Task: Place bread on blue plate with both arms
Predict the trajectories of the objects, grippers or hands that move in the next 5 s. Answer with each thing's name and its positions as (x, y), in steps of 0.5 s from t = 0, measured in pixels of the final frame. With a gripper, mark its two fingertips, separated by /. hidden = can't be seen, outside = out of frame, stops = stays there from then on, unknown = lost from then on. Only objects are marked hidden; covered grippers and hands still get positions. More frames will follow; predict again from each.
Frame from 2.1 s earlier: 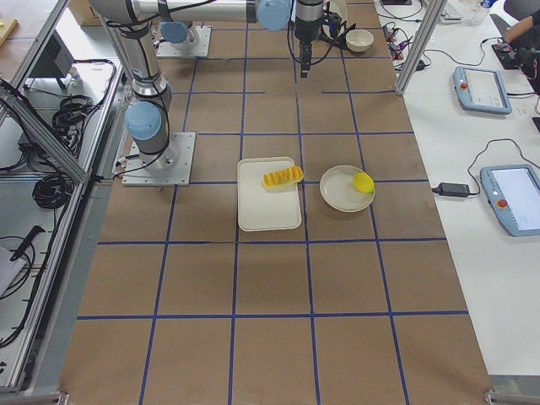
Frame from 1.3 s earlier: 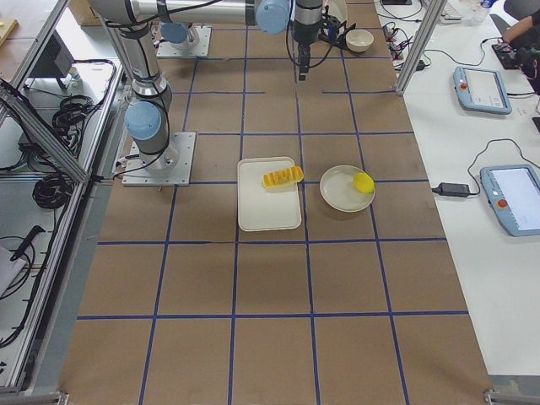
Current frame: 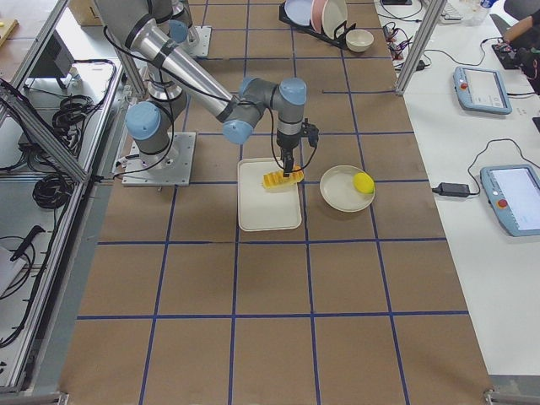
ridged yellow bread loaf: (283, 177) (283, 177) (283, 177) (282, 160) (281, 135) (279, 111) (281, 92) (283, 75) (284, 57) (279, 65) (276, 71)
robot's left gripper: outside outside outside outside outside outside outside outside (304, 1)/(304, 2) outside outside
robot's right gripper: (284, 160)/(287, 176) (286, 165)/(289, 181) (287, 170)/(290, 186) (288, 174)/(290, 183) (292, 157)/(292, 160) (287, 115)/(287, 118) (284, 72)/(284, 74) (290, 54)/(290, 56) (290, 58)/(290, 60) (284, 67)/(285, 69) (283, 71)/(283, 73)

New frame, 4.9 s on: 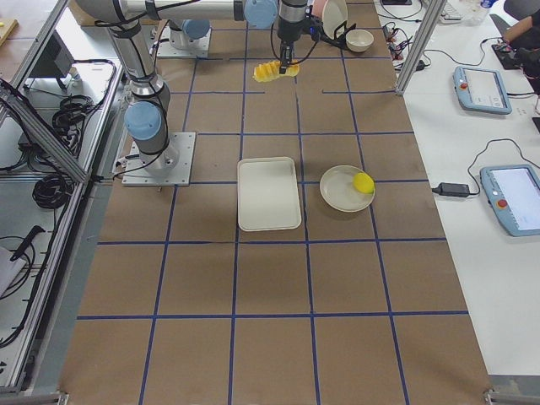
ridged yellow bread loaf: (276, 71) (276, 71) (276, 71) (275, 71) (275, 72) (275, 72) (275, 72) (284, 70) (298, 76) (305, 79) (309, 80)
blue plate: (300, 9) (299, 9) (298, 16) (296, 30) (294, 44) (300, 66) (305, 88) stops
robot's left gripper: outside outside outside (288, 1)/(288, 1) (301, 30)/(300, 30) (312, 61)/(311, 61) (315, 66)/(314, 67) (316, 29)/(314, 36) outside outside outside
robot's right gripper: (282, 71)/(282, 73) (283, 70)/(283, 73) (282, 71)/(282, 73) (282, 72)/(282, 74) (281, 72)/(282, 74) (281, 72)/(282, 74) (281, 72)/(281, 74) (290, 71)/(290, 73) (303, 76)/(303, 78) (312, 77)/(312, 79) (313, 80)/(313, 82)

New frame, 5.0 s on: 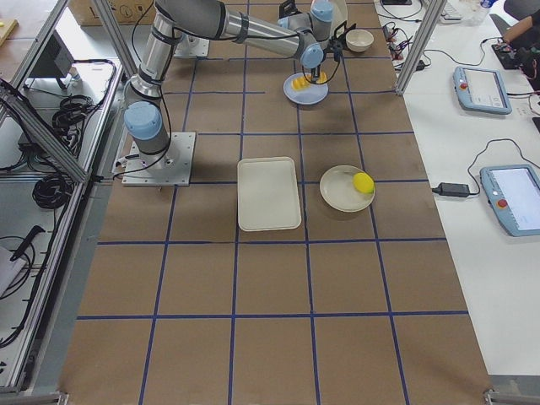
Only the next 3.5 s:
ridged yellow bread loaf: (309, 80) (308, 86) (308, 91) stops
robot's right gripper: (313, 80)/(313, 82) (313, 82)/(313, 84) (311, 79)/(311, 89) (313, 72)/(314, 87) (331, 67)/(334, 81) (330, 62)/(331, 78) (312, 56)/(313, 73) (297, 57)/(298, 74)

